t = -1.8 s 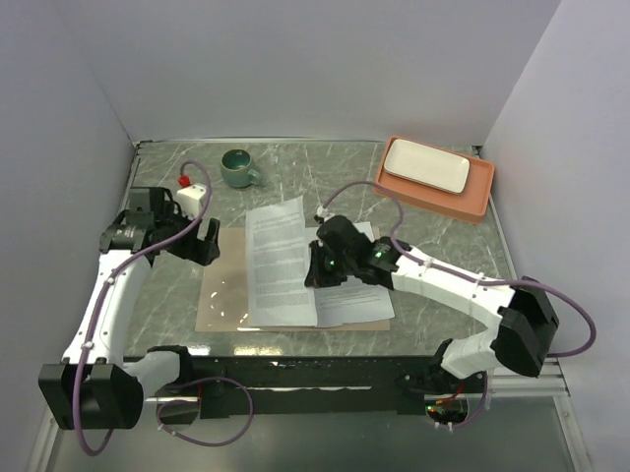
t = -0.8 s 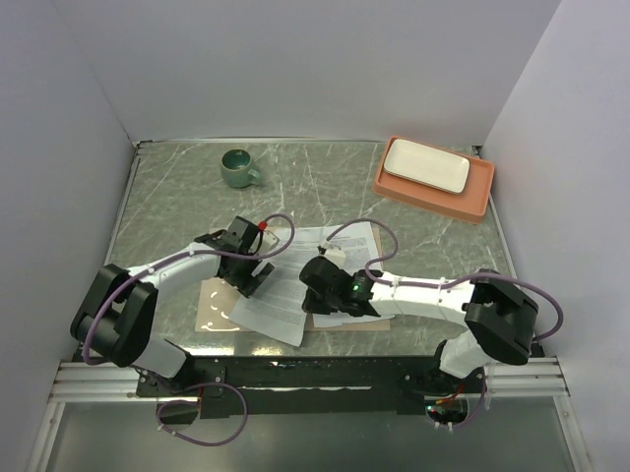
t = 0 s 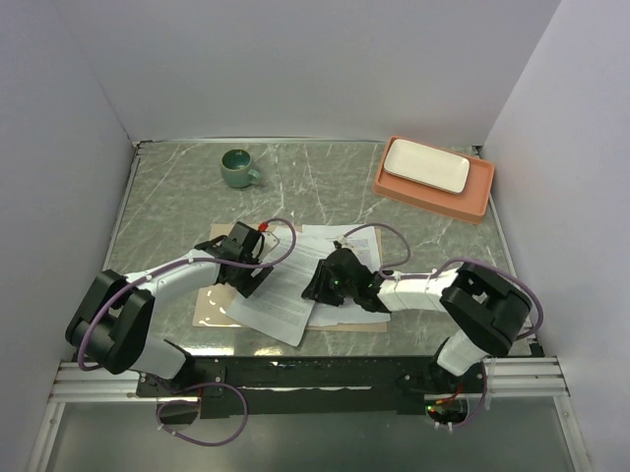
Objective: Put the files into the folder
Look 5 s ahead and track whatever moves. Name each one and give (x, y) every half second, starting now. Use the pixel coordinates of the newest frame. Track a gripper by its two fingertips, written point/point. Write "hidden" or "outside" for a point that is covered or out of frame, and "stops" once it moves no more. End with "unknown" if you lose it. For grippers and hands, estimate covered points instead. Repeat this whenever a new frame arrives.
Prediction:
printed paper sheet: (285, 286) (280, 281) (275, 252) (277, 236) (270, 242) (267, 248) (262, 255) (257, 256) (244, 257) (240, 261) (239, 267)
robot's left gripper: (223, 266)/(247, 287) (222, 267)/(246, 288) (202, 244)/(230, 263) (152, 258)/(183, 269) (163, 271)/(192, 283) (164, 277)/(192, 291) stops
robot's right gripper: (303, 294)/(312, 297) (296, 294)/(296, 294) (292, 266)/(292, 266) (294, 247)/(294, 247) (289, 252)/(289, 252) (283, 258)/(283, 258) (280, 263)/(280, 263) (275, 264)/(275, 264) (264, 265)/(264, 265) (261, 266)/(261, 266) (258, 273)/(258, 273)

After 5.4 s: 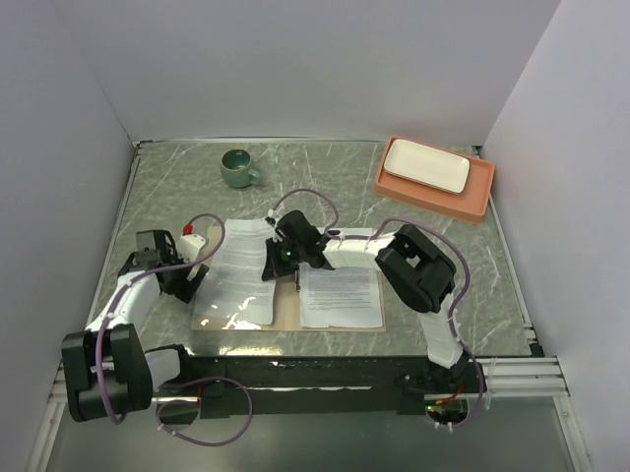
robot's left gripper: (164, 275)/(192, 292) (164, 253)/(193, 265) (166, 255)/(195, 265) (164, 270)/(192, 283) (163, 272)/(192, 286) (165, 275)/(193, 290) stops
robot's right gripper: (263, 278)/(263, 278) (265, 280)/(265, 280) (265, 277)/(265, 277) (260, 274)/(260, 274) (258, 275)/(258, 275) (259, 286)/(259, 286) (261, 286)/(261, 286) (259, 289)/(259, 289) (257, 282)/(257, 282) (257, 285)/(257, 285) (256, 291)/(256, 291)

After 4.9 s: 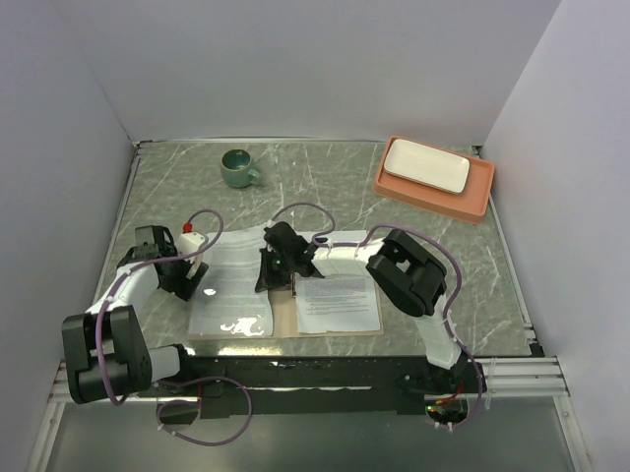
stack of printed papers: (336, 281) (336, 281) (336, 281) (336, 281) (336, 281) (336, 281) (338, 281) (338, 281) (341, 281) (344, 280) (351, 279)
robot's left gripper: (167, 276)/(193, 292) (167, 276)/(193, 292) (161, 261)/(188, 276) (180, 231)/(208, 247) (245, 246)/(267, 263) (271, 253)/(291, 269) (272, 254)/(293, 272) (271, 255)/(291, 274) stops
robot's right gripper: (256, 290)/(256, 290) (253, 293)/(257, 293) (256, 290)/(277, 288) (276, 266)/(303, 269) (288, 277)/(314, 281) (312, 273)/(338, 281) (335, 269)/(363, 275) (300, 289)/(311, 286) (292, 307)/(311, 299) (307, 311)/(327, 305) (315, 306)/(332, 304)

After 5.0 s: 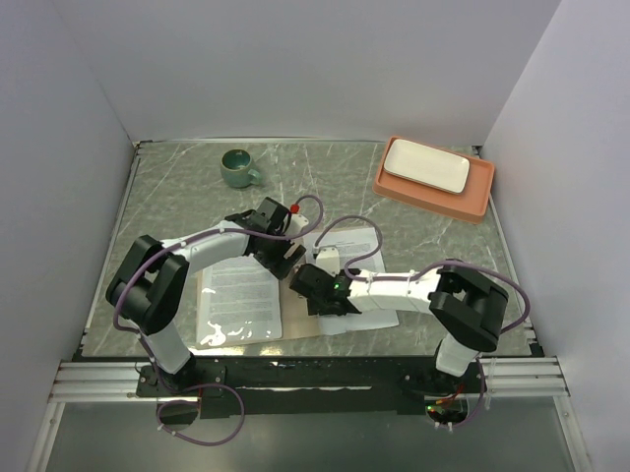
printed paper sheet: (239, 289) (240, 289) (240, 289) (240, 289) (241, 290) (242, 276) (241, 265) stops
open tan folder with metal clip: (289, 282) (290, 281) (290, 281) (290, 281) (291, 281) (293, 275) (294, 269) stops
robot's left gripper: (267, 257)/(286, 276) (264, 252)/(284, 270) (257, 223)/(280, 240) (236, 215)/(261, 231) (233, 215)/(258, 231) (233, 215)/(258, 232) (234, 218)/(258, 234) (230, 215)/(255, 231) (239, 231)/(239, 231) (239, 233)/(262, 254) (260, 248)/(270, 256)
robot's right gripper: (316, 305)/(333, 303) (308, 295)/(326, 294) (287, 285)/(304, 282) (289, 276)/(306, 273) (297, 285)/(310, 283) (300, 277)/(309, 277) (292, 267)/(307, 268) (283, 263)/(306, 266) (311, 266)/(311, 266) (303, 277)/(323, 280) (300, 276)/(300, 276)

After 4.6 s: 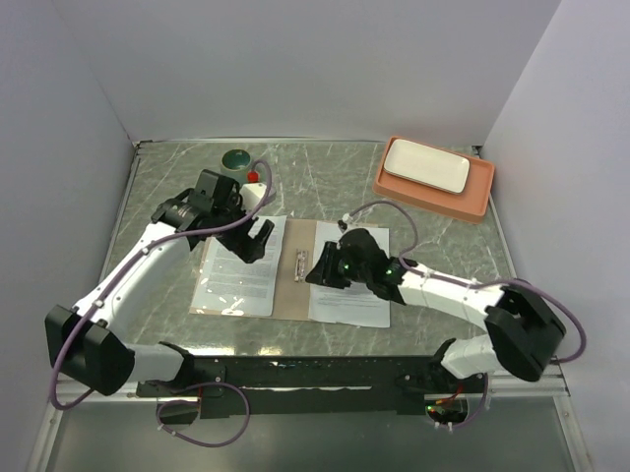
robot's left gripper: (240, 234)/(264, 255) (265, 250)/(272, 255) (288, 259)/(288, 259) (293, 264)/(293, 264) (290, 274)/(291, 275) stops
robot's right gripper: (307, 278)/(313, 279) (298, 274)/(298, 275) stops

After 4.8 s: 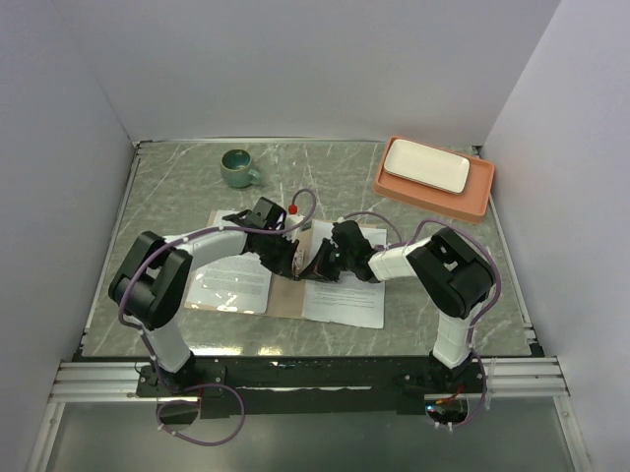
robot's left gripper: (290, 275)/(291, 276) (290, 277)/(292, 278) (292, 278)/(293, 279) (295, 264)/(296, 264) (266, 228)/(268, 229) (237, 245)/(238, 245) (231, 257)/(231, 257) (228, 261)/(228, 261) (226, 261)/(226, 261) (223, 262)/(223, 262) (218, 230)/(231, 237)
robot's right gripper: (302, 276)/(302, 276) (302, 276)/(302, 276) (302, 276)/(302, 276) (301, 276)/(301, 276) (301, 278)/(301, 278) (296, 274)/(296, 274) (291, 275)/(291, 275) (283, 264)/(283, 264) (284, 239)/(284, 239) (293, 229)/(293, 229) (327, 217)/(348, 229)

